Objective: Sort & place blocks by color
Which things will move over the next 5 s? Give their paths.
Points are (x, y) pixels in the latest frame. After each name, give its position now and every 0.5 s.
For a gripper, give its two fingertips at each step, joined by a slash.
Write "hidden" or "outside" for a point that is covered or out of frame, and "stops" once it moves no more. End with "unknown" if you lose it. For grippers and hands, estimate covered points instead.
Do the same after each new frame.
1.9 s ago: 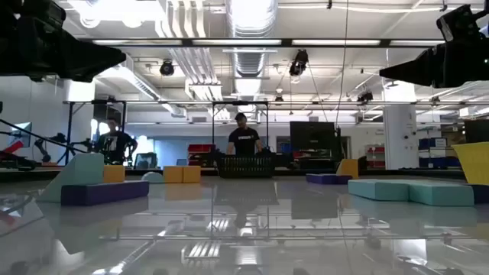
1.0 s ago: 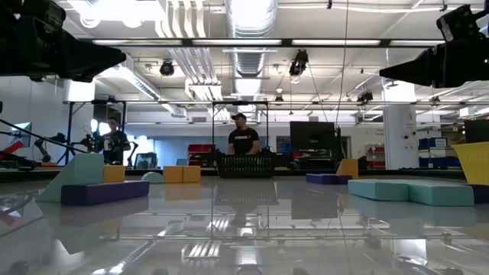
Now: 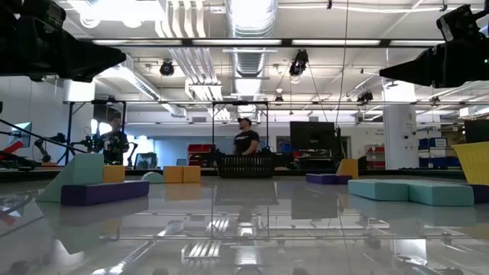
robot's left gripper: (123, 63)/(119, 61) (123, 63)/(119, 61) (123, 62)/(119, 59) (123, 55)/(119, 48) (124, 50)/(122, 42) (115, 19)/(113, 10) stops
robot's right gripper: (378, 87)/(378, 87) (378, 87)/(378, 87) (378, 86)/(378, 86) (377, 74)/(377, 74) (377, 63)/(377, 63) (367, 35)/(367, 35) (340, 40)/(340, 40) (302, 12)/(303, 12) (321, 56)/(321, 56) (375, 142)/(375, 142) (357, 151)/(380, 154)

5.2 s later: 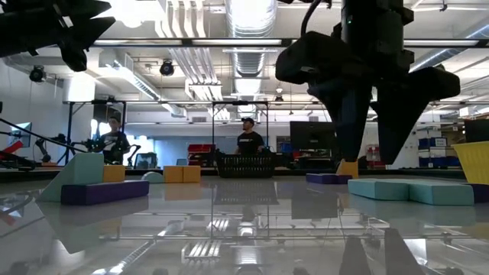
teal rectangular block: (378, 189) (376, 189) (365, 189) (356, 190) (355, 190) (353, 190) (331, 160) (285, 126) (241, 40) hidden hidden
robot's left gripper: (117, 20)/(114, 11) (117, 20)/(114, 11) (117, 20)/(115, 11) (118, 22)/(115, 12) (118, 22)/(115, 12) (118, 22)/(115, 12) (122, 29)/(120, 20) (126, 25)/(123, 15) (139, 4)/outside outside outside
robot's right gripper: (355, 157)/(387, 160) (343, 172)/(378, 175) (328, 165)/(364, 170) (331, 166)/(371, 171) (337, 189)/(378, 191) (344, 195)/(367, 196) (324, 158)/(339, 161) (278, 144)/(283, 146) (226, 48)/(227, 55) outside outside

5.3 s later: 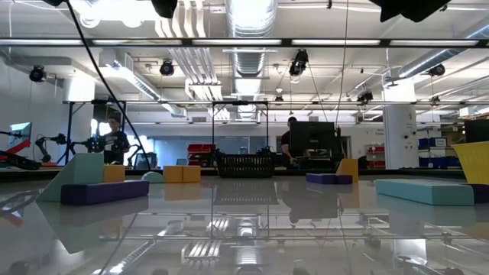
robot's left gripper: outside outside outside outside outside outside (8, 40)/(16, 31) outside outside outside outside
robot's right gripper: outside outside outside outside outside outside outside/(294, 8) stops

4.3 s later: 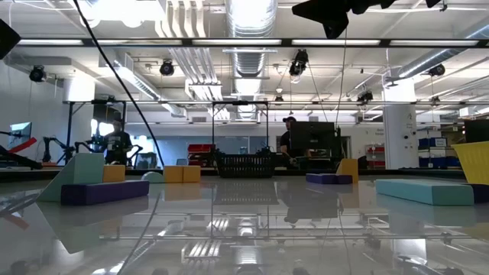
robot's left gripper: outside outside outside outside (29, 43)/(22, 4) (116, 94)/(94, 86) (121, 132)/(95, 133) (115, 154)/(86, 157) (114, 164)/(86, 169) (126, 165)/(101, 170) (110, 179)/(97, 182)
robot's right gripper: outside/(294, 10) outside/(294, 10) outside/(294, 10) outside/(294, 9) outside/(294, 10) (310, 0)/(301, 18) (310, 7)/(301, 25) stops

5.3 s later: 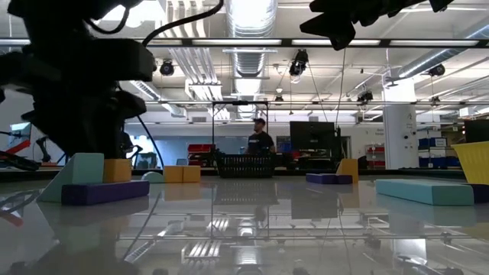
orange cube block: (117, 170) (181, 100) (227, 89) (247, 109) (252, 136) hidden hidden hidden hidden hidden hidden
robot's left gripper: (114, 170)/(102, 172) (176, 100)/(169, 98) (224, 88)/(223, 88) (245, 110)/(245, 111) (244, 140)/(244, 142) (242, 151)/(242, 152) (242, 151)/(242, 153) (252, 107)/(252, 107) (241, 17)/(241, 10) (202, 27)/(200, 18) (189, 58)/(186, 57)
robot's right gripper: (311, 9)/(302, 27) (313, 13)/(304, 30) (314, 11)/(305, 29) (314, 11)/(304, 28) (316, 15)/(306, 32) (316, 17)/(307, 34) (316, 17)/(307, 34) (317, 26)/(309, 43) (313, 47)/(312, 63) (307, 72)/(314, 87) (287, 85)/(300, 99)

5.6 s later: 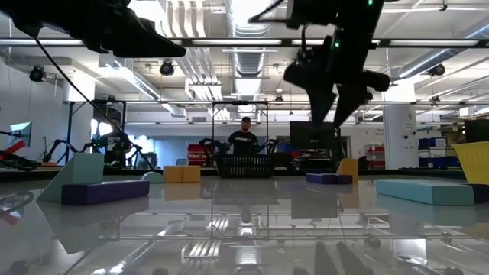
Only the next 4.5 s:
orange wedge block: (348, 171) (349, 171) (349, 171) (349, 171) (348, 171) (349, 170) (338, 134) (290, 110) (265, 130) (258, 144)
robot's right gripper: (318, 129)/(336, 127) (337, 154)/(355, 149) (340, 169)/(358, 164) (337, 168)/(356, 164) (340, 168)/(353, 165) (342, 166)/(353, 164) (332, 128)/(341, 127) (286, 106)/(294, 105) (261, 128)/(268, 127) (249, 144)/(257, 143)

